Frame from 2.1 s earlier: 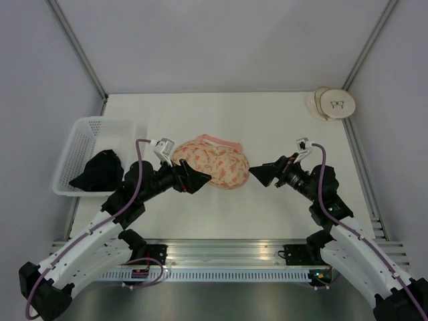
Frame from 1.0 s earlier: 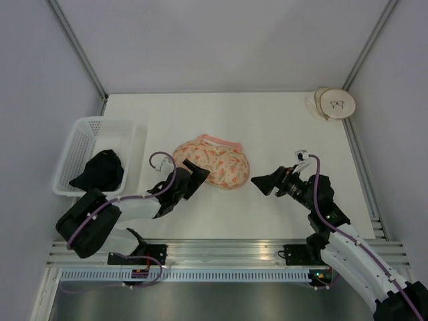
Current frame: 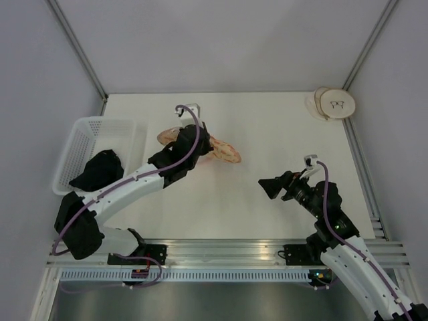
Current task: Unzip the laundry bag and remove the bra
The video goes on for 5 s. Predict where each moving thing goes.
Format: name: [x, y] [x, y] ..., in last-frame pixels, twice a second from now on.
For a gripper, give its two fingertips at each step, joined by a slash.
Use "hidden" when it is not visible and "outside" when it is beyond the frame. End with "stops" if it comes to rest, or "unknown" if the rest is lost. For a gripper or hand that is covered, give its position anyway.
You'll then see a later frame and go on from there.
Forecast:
peach floral laundry bag: [199, 145] [209, 140] [236, 140] [214, 155] [221, 174] [224, 195] [224, 195] [228, 196] [230, 191] [231, 183] [228, 178]
robot's left gripper: [209, 136]/[209, 136] [214, 162]/[214, 162] [235, 159]/[235, 159] [216, 139]/[216, 139] [219, 179]/[219, 179] [220, 208]/[229, 219] [208, 209]/[228, 212] [195, 209]/[195, 209] [197, 192]/[197, 192] [215, 154]/[215, 154] [210, 141]/[215, 139]
robot's right gripper: [260, 181]/[274, 178] [270, 173]/[287, 172] [292, 161]/[312, 164] [296, 160]/[317, 164] [298, 160]/[319, 166] [289, 158]/[311, 163] [279, 168]/[279, 168] [256, 186]/[256, 186] [251, 199]/[251, 199] [247, 201]/[247, 201] [245, 196]/[245, 196]

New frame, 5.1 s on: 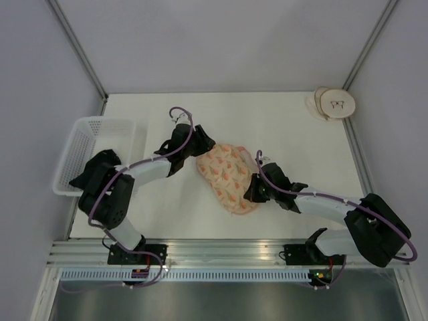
peach floral laundry bag: [228, 177] [224, 173] [224, 173] [225, 171] [222, 164] [215, 169] [212, 170] [213, 171] [215, 171] [213, 173] [227, 170]
robot's left gripper: [207, 145]/[215, 142] [202, 196]/[212, 193] [217, 189]/[226, 186] [223, 184]/[223, 184] [221, 172]/[221, 172] [214, 178]/[214, 178] [213, 183]/[213, 183] [216, 184]/[216, 184] [218, 185]/[218, 185] [208, 184]/[208, 184] [220, 173]/[220, 173]
robot's right gripper: [245, 196]/[245, 196] [236, 192]/[236, 192] [235, 192]/[235, 192] [232, 193]/[241, 191] [230, 210]/[242, 205] [221, 203]/[232, 199] [223, 199]/[226, 198] [221, 200]/[226, 198] [226, 200]/[226, 200] [237, 203]/[237, 203] [248, 202]/[248, 202]

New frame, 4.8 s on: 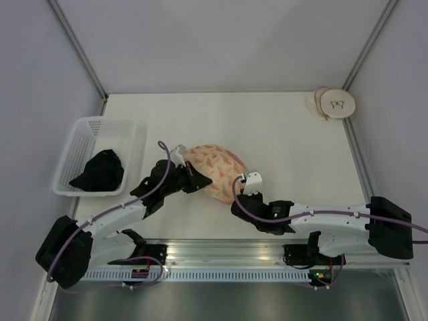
peach floral laundry bag: [216, 173] [242, 167] [239, 171] [236, 171] [234, 170] [251, 171] [255, 181] [246, 191] [242, 188] [221, 171] [240, 168]
robot's left gripper: [211, 180]/[211, 180] [219, 174]/[226, 174] [202, 190]/[218, 183] [215, 200]/[218, 198] [212, 192]/[212, 192] [218, 172]/[219, 171] [199, 183]/[213, 174] [212, 193]/[221, 186] [211, 184]/[211, 184] [193, 161]/[193, 161] [201, 154]/[212, 147]
robot's right gripper: [244, 202]/[244, 202] [248, 202]/[248, 202] [227, 206]/[227, 206] [218, 208]/[218, 208] [233, 208]/[233, 208] [244, 196]/[244, 196] [232, 200]/[232, 200] [217, 205]/[217, 205] [221, 202]/[221, 202] [244, 202]/[244, 202] [244, 204]/[244, 204]

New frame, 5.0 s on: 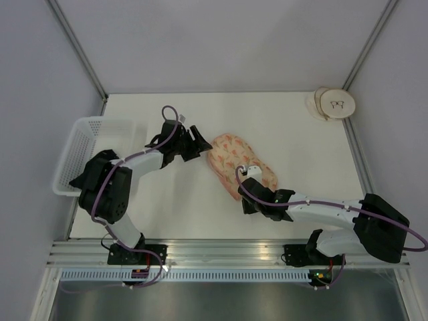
peach floral laundry bag: [241, 168] [229, 173] [229, 173] [224, 164] [235, 160] [234, 165] [245, 169] [241, 169] [246, 169] stops
robot's left gripper: [201, 154]/[212, 147] [211, 189]/[223, 183] [221, 188]/[221, 188] [214, 175]/[214, 175] [209, 158]/[220, 155] [204, 193]/[216, 187] [219, 192]/[219, 192] [216, 187]/[216, 187] [201, 194]/[211, 187] [192, 192]/[203, 184] [190, 193]/[201, 186]
robot's right gripper: [244, 204]/[244, 204] [217, 206]/[217, 206] [217, 205]/[217, 205] [241, 206]/[241, 206] [243, 199]/[243, 199] [222, 205]/[222, 205] [226, 205]/[226, 205] [242, 204]/[242, 204] [264, 201]/[264, 201] [261, 181]/[281, 181] [219, 178]/[236, 172]

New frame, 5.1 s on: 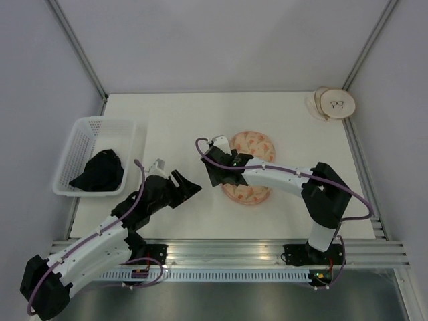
peach floral laundry bag: [249, 168] [249, 168] [256, 168] [263, 168] [264, 168] [263, 168] [262, 168] [267, 168] [276, 171] [278, 174] [278, 174]
white bra: hidden hidden [256, 169] [261, 169] [261, 171] [259, 171] [258, 171] [260, 171] [262, 171] [236, 142] [177, 106]
robot's left gripper: [189, 194]/[200, 187] [187, 195]/[197, 187] [187, 197]/[198, 189] [192, 192]/[203, 185] [230, 182]/[239, 174] [250, 192]/[258, 183] [255, 188]/[258, 184] [256, 186]/[256, 186] [254, 185]/[254, 185] [250, 162]/[250, 162] [178, 105]/[178, 105]
robot's right gripper: [218, 177]/[235, 172] [231, 175]/[231, 175] [258, 167]/[258, 167] [291, 175]/[291, 175] [273, 172]/[273, 172] [272, 170]/[272, 170] [270, 171]/[270, 171] [281, 173]/[281, 173] [314, 171]/[328, 184] [293, 171]/[309, 179] [281, 174]/[296, 180]

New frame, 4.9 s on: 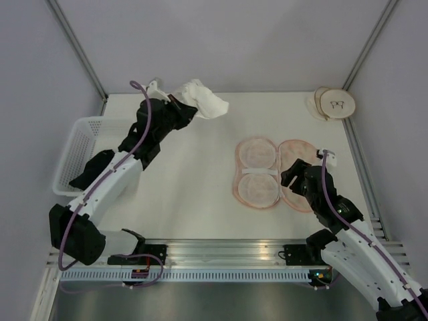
peach floral laundry bag: [278, 174] [278, 174] [278, 174] [278, 174] [278, 174] [278, 174] [278, 174] [275, 172] [267, 165] stops
white bra: [199, 100] [111, 123] [104, 148] [108, 149] [112, 152] stops
robot's left gripper: [197, 109]/[197, 109] [114, 125]/[114, 125] [113, 152]/[113, 152] [122, 167]/[129, 152] [161, 159]/[170, 145] [200, 182]/[211, 176] [209, 195]/[221, 190] [207, 196]/[220, 190] stops
robot's right gripper: [283, 173]/[298, 179] [273, 176]/[288, 181] [271, 178]/[286, 181] [270, 177]/[286, 181] [285, 172]/[306, 183] [311, 175]/[326, 193] [312, 184]/[324, 203] [308, 192]/[315, 202] [305, 185]/[305, 185] [310, 170]/[316, 177] [308, 188]/[312, 191]

